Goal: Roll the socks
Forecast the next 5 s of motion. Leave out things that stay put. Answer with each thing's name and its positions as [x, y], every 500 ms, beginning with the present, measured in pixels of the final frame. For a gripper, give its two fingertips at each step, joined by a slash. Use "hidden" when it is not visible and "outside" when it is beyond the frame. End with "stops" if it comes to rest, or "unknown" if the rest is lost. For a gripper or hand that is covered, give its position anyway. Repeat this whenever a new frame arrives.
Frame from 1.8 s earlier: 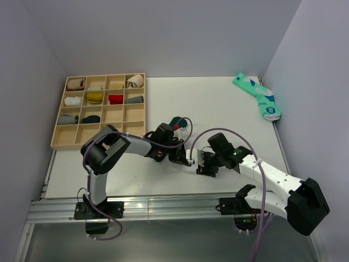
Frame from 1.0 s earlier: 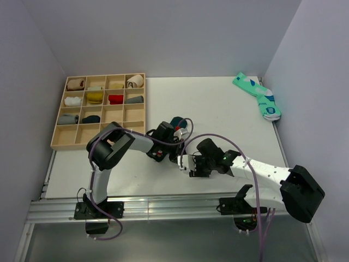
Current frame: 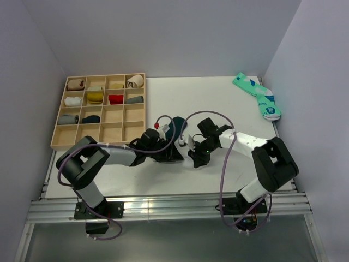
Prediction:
white sock: [191, 160] [193, 160] [194, 160] [195, 160] [195, 159] [196, 159] [196, 160] [196, 160] [195, 157] [193, 152] [194, 151]
robot's left gripper: [176, 159]/[183, 158] [181, 152]/[188, 155] [186, 156]/[192, 159] [191, 156]/[192, 157] [193, 157]/[194, 157] [194, 155]/[195, 156] [194, 155]/[195, 155] [176, 151]/[183, 150] [183, 167]/[191, 163] [187, 158]/[192, 154] [188, 154]/[192, 149]
robot's right gripper: [195, 166]/[195, 163] [195, 165]/[195, 163] [195, 165]/[195, 163] [196, 164]/[196, 163] [198, 164]/[202, 159] [198, 162]/[202, 157] [198, 163]/[198, 162] [196, 163]/[197, 162] [195, 157]/[196, 156] [193, 152]/[194, 151] [194, 149]/[195, 148]

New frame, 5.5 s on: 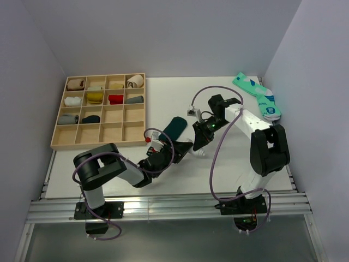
white sock: [195, 150] [195, 150] [191, 142] [151, 121] [120, 109] [114, 110] [115, 112] stops
robot's left gripper: [189, 147]/[192, 142] [190, 145]/[191, 144] [188, 139]/[189, 138] [149, 120]/[150, 118] [108, 107]/[109, 104] [110, 110]/[111, 107] [111, 113]/[112, 110] stops
robot's right gripper: [194, 150]/[195, 148] [194, 151]/[195, 149] [194, 151]/[197, 144] [202, 144]/[208, 137] [208, 137]/[214, 130] [211, 138]/[218, 130] [211, 139]/[218, 131] [211, 140]/[218, 132] stops

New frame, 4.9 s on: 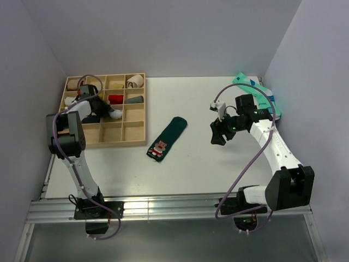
robot's left gripper: [111, 114]/[113, 112] [111, 114]/[113, 112] [110, 115]/[114, 112] [106, 119]/[112, 113] [103, 116]/[110, 109] [106, 105]/[113, 99] [114, 104]/[120, 99] [115, 103]/[122, 98] [116, 104]/[123, 99] [118, 106]/[125, 101] [119, 107]/[126, 103]
robot's right gripper: [212, 142]/[218, 134] [212, 142]/[219, 134] [212, 142]/[219, 134] [212, 142]/[219, 134] [212, 142]/[219, 134] [200, 145]/[206, 135] [171, 151]/[176, 142] [155, 159]/[159, 149] [150, 159]/[155, 149] [151, 163]/[155, 153] [154, 159]/[155, 157]

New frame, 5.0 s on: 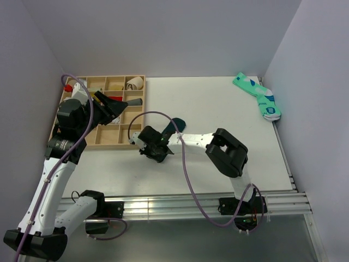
dark green sock with bear motif: [167, 140] [175, 144] [182, 149] [185, 151] [186, 151] stops
robot's left gripper: [119, 108]/[126, 103] [128, 123]/[132, 121] [155, 147]/[157, 147] [169, 156]/[172, 158] [178, 159]/[181, 161] [179, 163]/[182, 166] [179, 166]/[182, 169] [179, 167]/[182, 169] [183, 168]/[183, 168] [186, 168]/[186, 168] [187, 167]/[187, 167]
robot's right gripper: [154, 159]/[155, 157] [170, 167]/[171, 165] [181, 174]/[181, 172] [183, 173]/[183, 172] [184, 173]/[184, 172] [184, 173]/[185, 172] [185, 173]/[185, 172] [185, 173]/[185, 172] [185, 172]/[186, 170] [189, 162]/[191, 158] [199, 152]/[202, 147]

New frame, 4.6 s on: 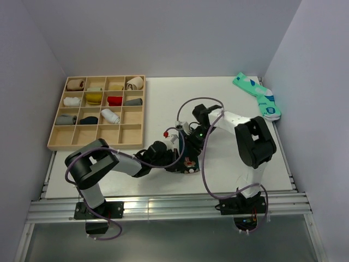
robot's left gripper: [186, 167]/[186, 167] [187, 167]/[187, 167] [185, 167]/[185, 167] [187, 168]/[187, 168] [187, 168]/[187, 168] [187, 168]/[187, 168] [187, 168]/[187, 168] [183, 167]/[186, 166] [181, 161]/[185, 160] [189, 163]/[192, 164] [191, 166]/[194, 168]
robot's right gripper: [190, 161]/[192, 157] [200, 152]/[203, 147] [200, 166]/[200, 160] [193, 174]/[193, 169] [192, 173]/[191, 170] [192, 173]/[191, 168] [190, 172]/[190, 168] [194, 170]/[194, 168] stops

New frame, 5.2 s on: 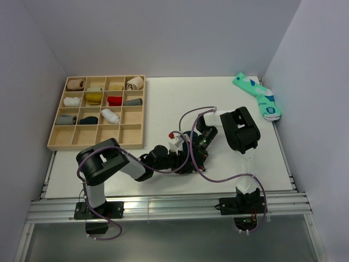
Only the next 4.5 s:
dark green sock with bear motif: [193, 153] [193, 153] [192, 153] [186, 153] [186, 155] [186, 156] [187, 157] [187, 157] [191, 157] [195, 158]
robot's left gripper: [191, 166]/[194, 168] [193, 167]/[193, 167] [192, 167]/[192, 167] [184, 168]/[184, 168] [182, 172]/[182, 172] [182, 174]/[182, 174] [182, 173]/[182, 173] [180, 173]/[182, 172] [177, 168]/[180, 167] [182, 162]/[185, 163]
robot's right gripper: [195, 170]/[195, 170] [196, 170]/[196, 169] [196, 159]/[198, 155] [207, 153]/[209, 147] [195, 168]/[195, 160] [190, 179]/[188, 171] [187, 178]/[186, 173] [186, 176]/[186, 175] [193, 173]/[193, 172] [196, 173]/[196, 173]

